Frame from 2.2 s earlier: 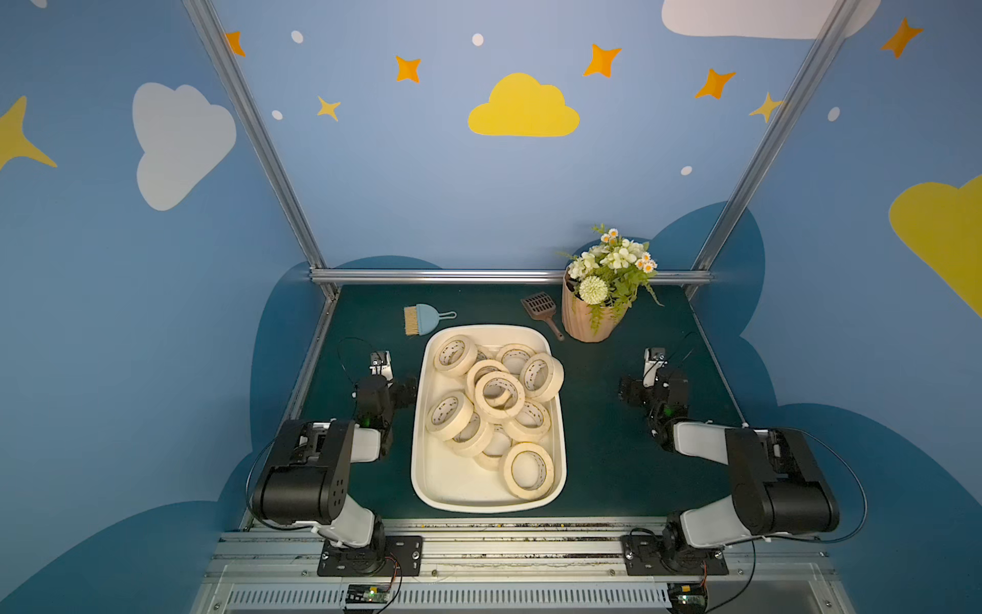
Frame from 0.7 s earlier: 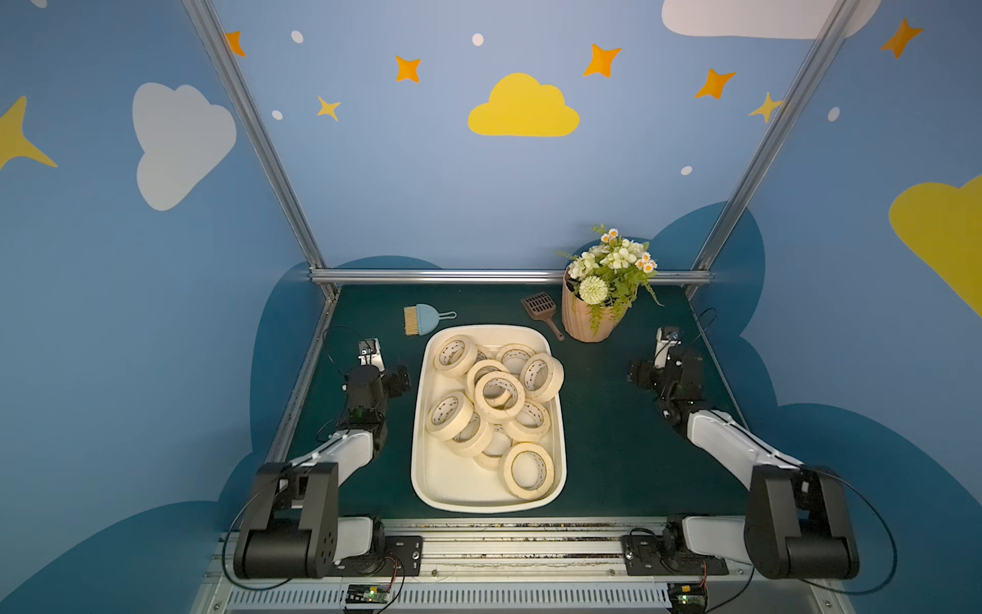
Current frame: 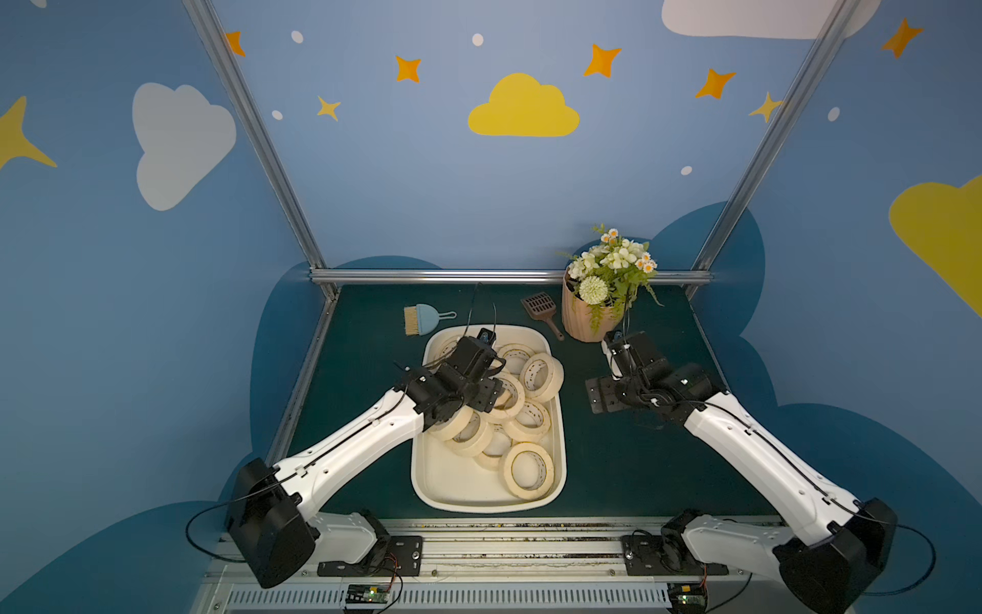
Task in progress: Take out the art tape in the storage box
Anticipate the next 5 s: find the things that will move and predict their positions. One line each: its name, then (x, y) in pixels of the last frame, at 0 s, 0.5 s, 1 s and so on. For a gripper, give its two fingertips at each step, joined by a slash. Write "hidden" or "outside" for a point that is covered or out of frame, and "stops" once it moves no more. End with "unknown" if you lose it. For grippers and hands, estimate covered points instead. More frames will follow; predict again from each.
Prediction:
cream masking tape roll: (499, 396) (500, 398) (503, 400) (512, 400) (545, 386) (647, 382) (690, 370) (687, 355) stops
robot's left gripper: (462, 369)/(493, 383) (476, 388)/(490, 393) (478, 384)/(485, 388) (488, 383)/(495, 387) (482, 377)/(518, 396) (441, 366)/(473, 372) (453, 373)/(481, 379) (451, 367)/(479, 373) (452, 369)/(479, 375) (469, 373)/(475, 375) (479, 367)/(485, 370)
robot's right gripper: (591, 391)/(631, 383) (586, 403)/(624, 392) (545, 406)/(575, 395) (522, 393)/(542, 388) (544, 383)/(550, 383) (687, 375)/(695, 378) (699, 377)/(705, 381) (700, 362)/(706, 365) (684, 358)/(715, 371) (587, 375)/(620, 374) (531, 393)/(559, 385)

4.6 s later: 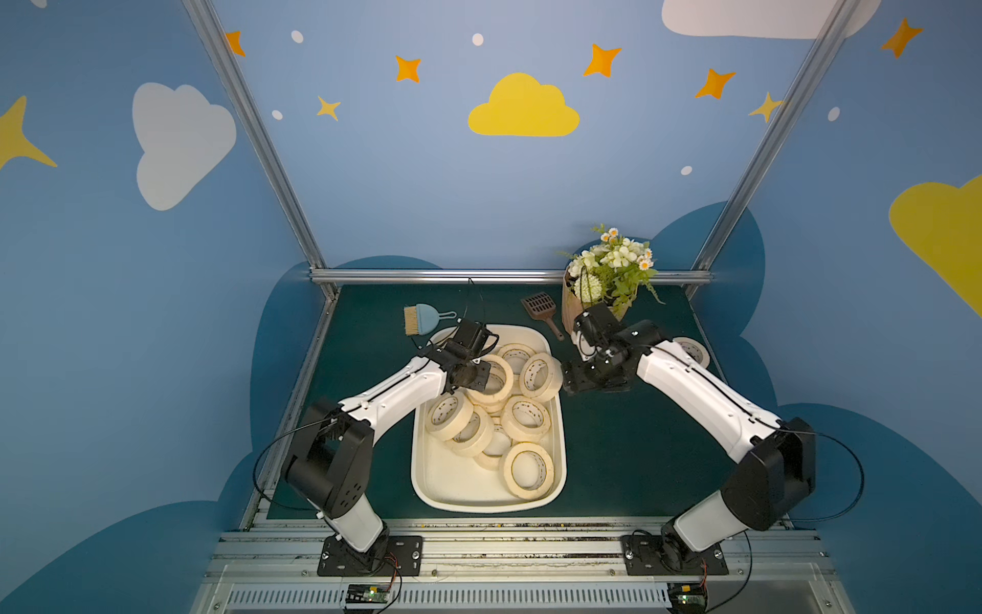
cream masking tape roll: (489, 379) (503, 387) (514, 388) (592, 376) (639, 385) (638, 370) (642, 366) (645, 364) (646, 364) hidden (646, 364)
robot's left gripper: (471, 372)/(477, 374) (482, 371)/(488, 374) (486, 373)/(500, 379) (444, 352)/(483, 362) (443, 370)/(472, 373) (444, 370)/(475, 374) (460, 369)/(490, 377) (494, 368)/(522, 377) (513, 367)/(537, 373) (520, 368)/(525, 370) (512, 384)/(518, 387)
robot's right gripper: (568, 385)/(600, 380) (525, 390)/(553, 383) (525, 386)/(528, 386) (593, 371)/(599, 371) (669, 398)/(675, 401) (650, 370)/(655, 372) (652, 357)/(666, 362) (629, 371)/(655, 380) (605, 393)/(628, 398) (587, 400)/(609, 402) (545, 388)/(565, 387)

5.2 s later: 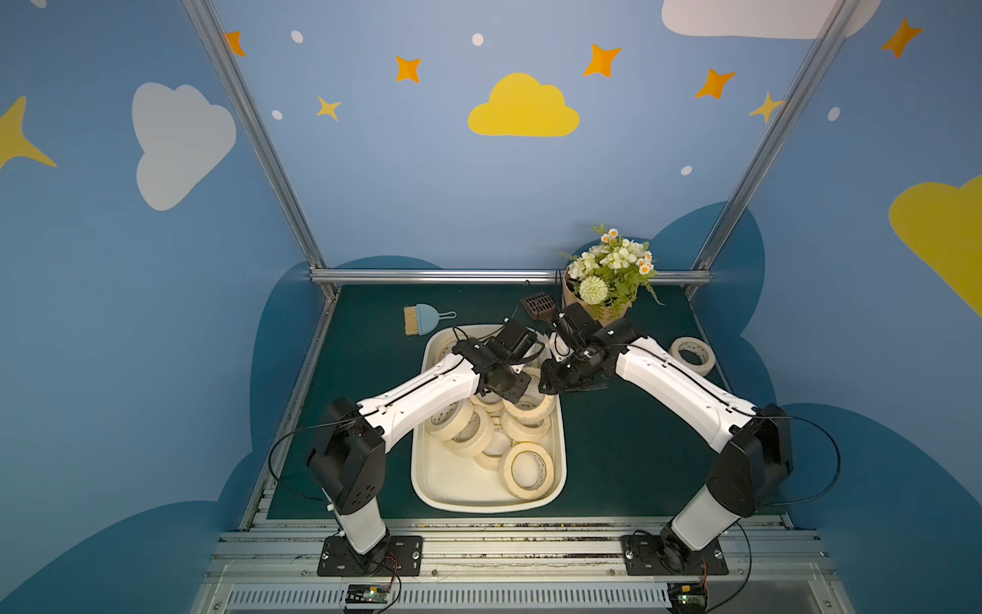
cream masking tape roll: (529, 396) (554, 390) (601, 386) (612, 397) (598, 369) stops
cream masking tape roll: (450, 414) (450, 414) (450, 414) (450, 414) (450, 414) (450, 414) (450, 414) (452, 413) (463, 406) (498, 391) (503, 387)
robot's left gripper: (511, 382)/(516, 385) (499, 377)/(530, 396) (442, 365)/(477, 374) (440, 368)/(472, 372) (438, 367)/(471, 372) (435, 367)/(470, 372) (445, 372)/(474, 378) (451, 410)/(480, 418) (476, 408)/(481, 410) (506, 386)/(527, 397) (469, 353)/(501, 363)
robot's right gripper: (540, 389)/(555, 388) (552, 387)/(557, 386) (638, 392)/(645, 393) (622, 398)/(628, 400) (613, 370)/(618, 372) (606, 374)/(627, 380) (603, 388)/(630, 391) (605, 424)/(632, 426) stops

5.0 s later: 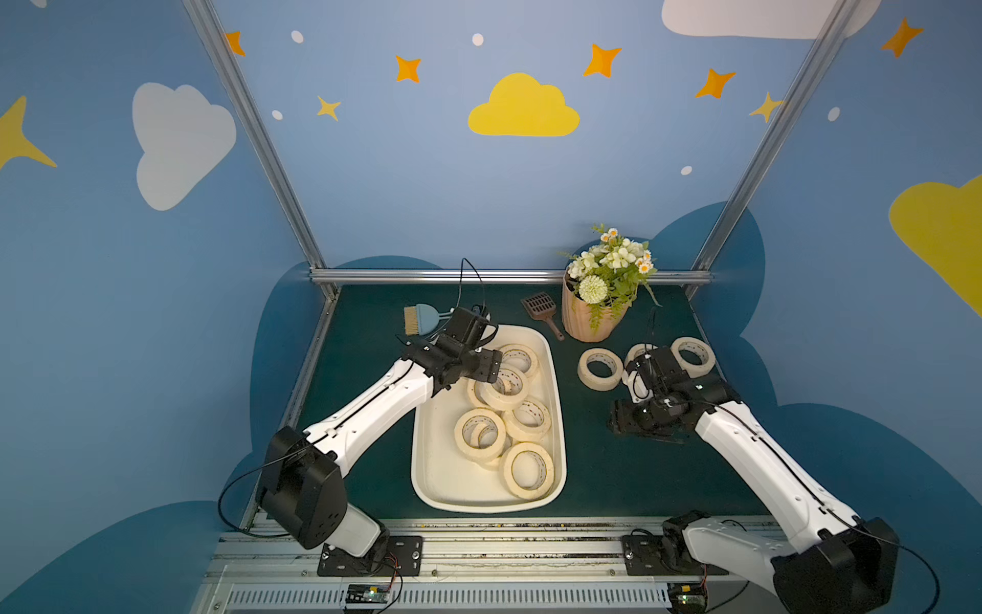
cream masking tape roll: (503, 387) (503, 387) (508, 388) (522, 394) (529, 390) (637, 390) (695, 405) (709, 404) stops
robot's left gripper: (466, 353)/(497, 362) (475, 372)/(499, 379) (490, 378)/(497, 380) (506, 380)/(513, 383) (496, 378)/(525, 390) (461, 359)/(495, 368) (442, 362)/(472, 364) (441, 357)/(472, 359) (445, 353)/(475, 356) (469, 355)/(476, 356) (489, 352)/(495, 354)
robot's right gripper: (607, 425)/(633, 427) (607, 425)/(632, 427) (573, 413)/(597, 411) (531, 393)/(548, 391) (543, 388)/(549, 387) (652, 391)/(658, 393) (715, 413)/(720, 417) (728, 414)/(733, 418) (714, 409)/(734, 425) (661, 386)/(683, 398) (641, 402)/(664, 411)

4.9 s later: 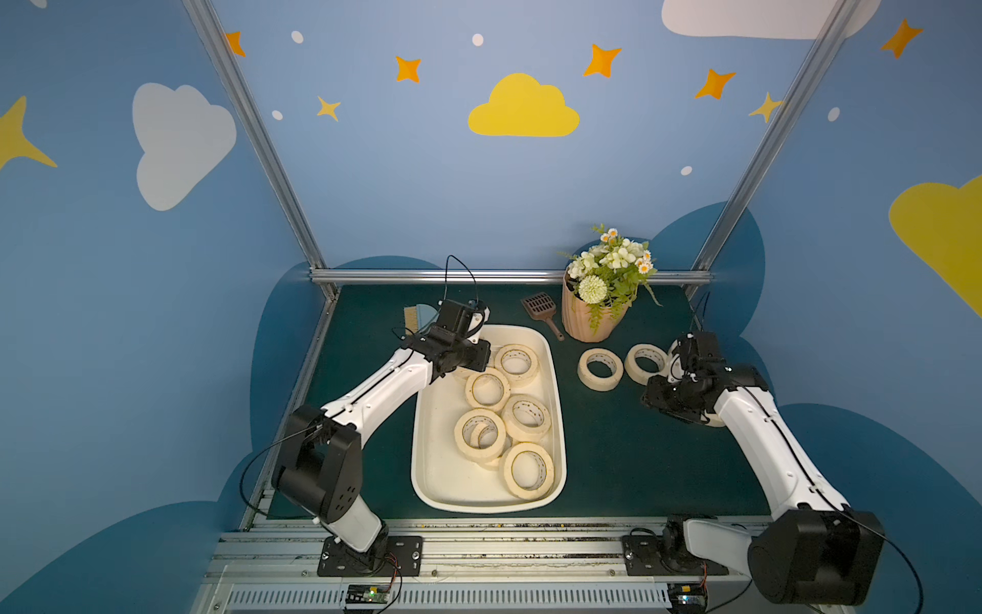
cream masking tape roll: (466, 358) (488, 382) (489, 387) (489, 386) (504, 389) (518, 386) (598, 390) (665, 421) (662, 408) stops
robot's left gripper: (481, 351)/(487, 352) (502, 387)/(519, 394) (471, 349)/(503, 360) (471, 377)/(482, 380) (489, 375)/(497, 379) (487, 368)/(511, 377) (461, 363)/(498, 375) (456, 385)/(486, 389) (458, 386)/(483, 389) (457, 385)/(483, 389) (462, 387)/(474, 388)
robot's right gripper: (642, 400)/(665, 409) (634, 409)/(657, 416) (624, 412)/(647, 418) (602, 415)/(625, 418) (525, 385)/(547, 382) (525, 385)/(531, 384) (601, 378)/(608, 379) (682, 433)/(689, 437) (675, 414)/(682, 418) (668, 402)/(689, 413) (613, 390)/(635, 394)

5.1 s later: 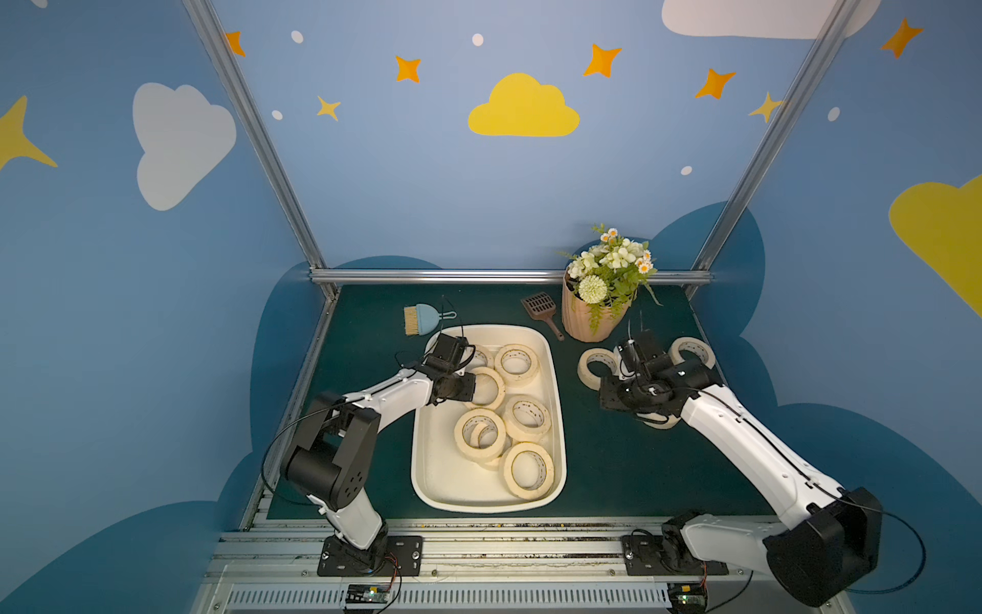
cream masking tape roll: (483, 388) (490, 383) (500, 387) (556, 394) (619, 403) (609, 413) stops
cream masking tape roll: (480, 434) (480, 434) (480, 434) (480, 434) (480, 434) (480, 434) (477, 433) (482, 423) (495, 409) (502, 412) (508, 411)
robot's left gripper: (463, 386)/(471, 387) (474, 372)/(481, 374) (476, 379)/(485, 382) (456, 383)/(490, 393) (448, 416)/(479, 420) (450, 417)/(476, 420) (456, 419)/(472, 421) (460, 418)/(464, 419) (476, 400)/(480, 402) (479, 405)/(483, 406) (479, 392)/(496, 398)
robot's right gripper: (599, 396)/(621, 399) (522, 395)/(543, 392) (516, 387)/(517, 387) (553, 375)/(559, 375) (640, 417)/(646, 419) (625, 417)/(631, 419) (617, 405)/(638, 411) (574, 422)/(596, 419) (517, 416)/(538, 409) (509, 411)/(529, 405) (521, 405)/(527, 404)

